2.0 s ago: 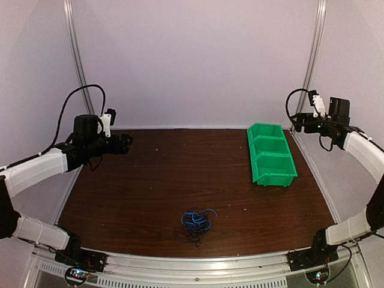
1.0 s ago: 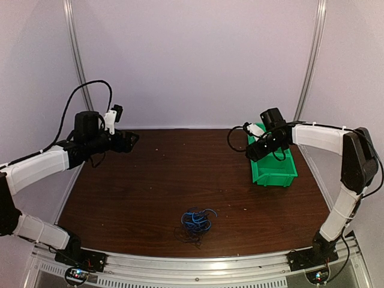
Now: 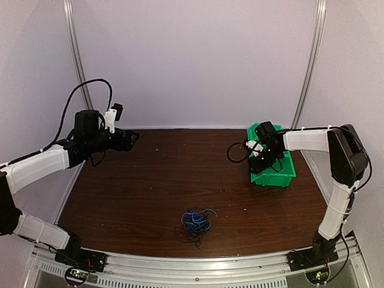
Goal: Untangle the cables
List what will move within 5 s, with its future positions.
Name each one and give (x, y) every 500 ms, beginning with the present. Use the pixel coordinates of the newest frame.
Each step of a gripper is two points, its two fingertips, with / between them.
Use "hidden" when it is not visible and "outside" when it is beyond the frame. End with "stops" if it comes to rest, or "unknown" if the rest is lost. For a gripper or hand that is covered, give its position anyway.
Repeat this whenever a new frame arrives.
green three-compartment bin: (271, 156) (260, 159) (252, 163) (250, 164) (250, 164) (223, 169) (220, 171) stops
blue cable: (197, 220) (197, 220) (197, 220) (197, 220) (197, 220) (197, 220) (197, 220) (197, 220) (197, 220) (197, 216) (196, 201)
thin brown cable: (194, 226) (194, 226) (194, 226) (194, 226) (194, 226) (194, 226) (194, 226) (194, 226) (194, 226) (194, 220) (194, 204)
thin black cable: (193, 229) (193, 229) (193, 229) (193, 229) (193, 229) (193, 229) (193, 229) (193, 229) (193, 229) (193, 224) (195, 210)
robot's left gripper: (123, 132)/(139, 136) (123, 132)/(140, 137) (123, 132)/(140, 137) (124, 132)/(140, 137) (125, 133)/(142, 138) (126, 134)/(142, 138) (164, 150)/(176, 163) (165, 200)/(170, 213) (159, 196)/(166, 208) (159, 192)/(167, 203) (180, 186)/(188, 203)
robot's right gripper: (250, 171)/(256, 168) (248, 174)/(252, 171) (250, 189)/(252, 185) (255, 196)/(256, 188) (250, 195)/(254, 185) (251, 193)/(253, 185) (252, 182)/(255, 171) (224, 194)/(224, 187) (202, 209)/(200, 202) (199, 210)/(199, 210) (194, 181)/(194, 181)

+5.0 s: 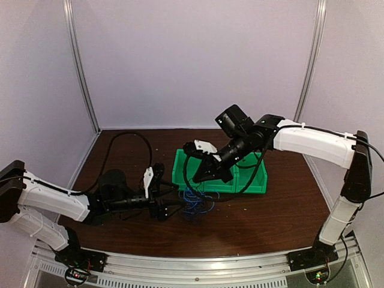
blue cable: (196, 201) (198, 200) (200, 175) (220, 165) (202, 202) (202, 207) (205, 209) (208, 214) (213, 211) (196, 222) (196, 222)
thin brown cable: (194, 205) (196, 197) (201, 160) (220, 136) (203, 183) (202, 190) (203, 186) (203, 178) (211, 165) (201, 191) (198, 190)
thin black cable: (194, 211) (197, 208) (204, 180) (222, 164) (207, 203) (208, 209) (209, 209) (211, 217) (215, 212) (203, 222) (202, 223)
robot's left gripper: (179, 187)/(186, 204) (193, 188)/(196, 195) (192, 194)/(194, 197) (179, 197)/(181, 199) (169, 172)/(179, 186) (198, 176)/(204, 184) (206, 188)/(209, 194) (208, 194)/(212, 201) (207, 194)/(211, 201) (182, 181)/(190, 192) (183, 215)/(188, 225)
robot's right gripper: (194, 182)/(194, 182) (192, 170)/(192, 170) (200, 108)/(200, 108) (223, 79)/(223, 79) (205, 143)/(205, 143) (197, 152)/(197, 152) (194, 143)/(194, 143) (195, 117)/(195, 117) (208, 88)/(208, 88) (203, 140)/(203, 140) (195, 133)/(195, 133)

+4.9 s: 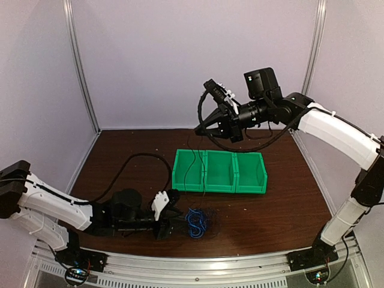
blue cable: (196, 223) (197, 221) (205, 211) (208, 203) (198, 205) (189, 206) (196, 206) (195, 210) (193, 210) stops
thin brown cable: (198, 190) (201, 188) (212, 157) (222, 135) (216, 146) (210, 157) (215, 131) (271, 86) (260, 98) (249, 116) (248, 131)
thin black cable: (202, 223) (202, 222) (205, 213) (205, 207) (197, 211) (188, 215) (196, 215) (196, 221) (194, 221) stops
robot's left gripper: (183, 212)/(188, 222) (194, 207)/(201, 219) (203, 211)/(203, 212) (196, 204)/(196, 205) (177, 200)/(178, 201) (169, 202)/(176, 213) (197, 190)/(205, 199) (194, 200)/(199, 206) (188, 192)/(197, 204) (174, 193)/(185, 204) (172, 192)/(183, 203)
robot's right gripper: (196, 133)/(196, 133) (194, 133)/(194, 133) (208, 88)/(208, 88) (248, 51)/(248, 51) (261, 48)/(261, 48) (226, 98)/(226, 98) (233, 62)/(233, 62) (294, 5)/(294, 5) (272, 42)/(272, 42) (263, 63)/(263, 63) (258, 85)/(258, 85)

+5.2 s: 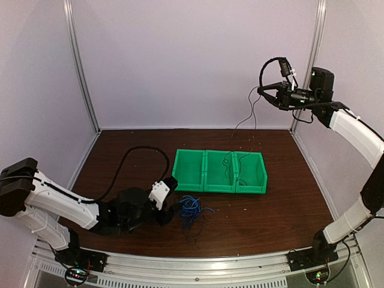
thin brown cable: (242, 139) (251, 124) (259, 128) (252, 141) (250, 161) (250, 170) (250, 175) (250, 177) (249, 173) (249, 170) (250, 170)
robot's right gripper: (258, 90)/(258, 90) (268, 79)/(268, 79) (272, 77)/(272, 77) (268, 96)/(268, 96) (263, 124)/(263, 124) (251, 150)/(251, 150) (247, 161)/(247, 161) (244, 175)/(244, 175) (244, 170)/(247, 166) (246, 153)/(248, 149) (251, 153)/(254, 150)

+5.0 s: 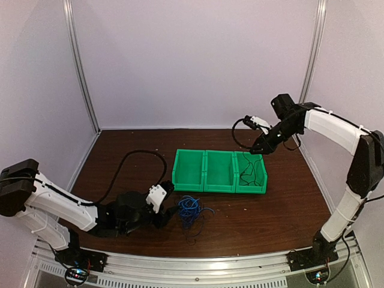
robot's left gripper: (168, 196)/(179, 207) (168, 195)/(179, 206) (168, 195)/(179, 206) (168, 196)/(179, 206) (169, 200)/(179, 211) (170, 200)/(180, 210) (168, 198)/(180, 209) (170, 189)/(183, 200) (175, 198)/(185, 208) (177, 202)/(186, 210) (173, 199)/(181, 207)
robot's right gripper: (251, 153)/(254, 150) (254, 150)/(260, 146) (256, 151)/(260, 148) (258, 150)/(258, 150) (258, 148)/(258, 148) (250, 167)/(250, 167) (249, 168)/(252, 165) (238, 176)/(239, 169) (209, 206)/(209, 199) (200, 206)/(202, 201) (202, 200)/(202, 200)

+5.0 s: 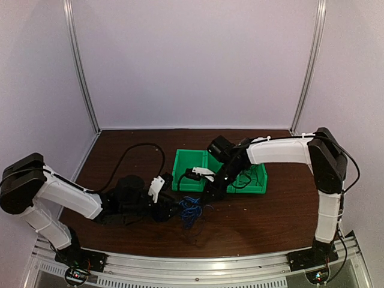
blue cable: (191, 210) (184, 197) (179, 218) (178, 219) (188, 207) (190, 204) (182, 213) (179, 216) stops
thin black cable: (193, 220) (188, 192) (180, 199) (186, 173) (203, 150) (213, 143) (208, 176) (207, 205) (203, 217) (198, 216) (195, 216)
robot's left gripper: (174, 200)/(183, 208) (176, 177)/(184, 190) (186, 191)/(190, 199) (176, 197)/(182, 207) (177, 201)/(183, 210) (175, 200)/(179, 206) (173, 181)/(182, 194) (166, 188)/(175, 200) (158, 200)/(169, 210) (157, 198)/(169, 207) (153, 196)/(166, 204)
robot's right gripper: (201, 202)/(201, 202) (186, 178)/(186, 178) (179, 154)/(179, 154) (204, 95)/(204, 95) (235, 51)/(235, 51) (245, 31)/(245, 31) (215, 114)/(215, 114) (259, 188)/(259, 188) (245, 207)/(245, 195) (213, 214)/(212, 202) (205, 223)/(204, 212)

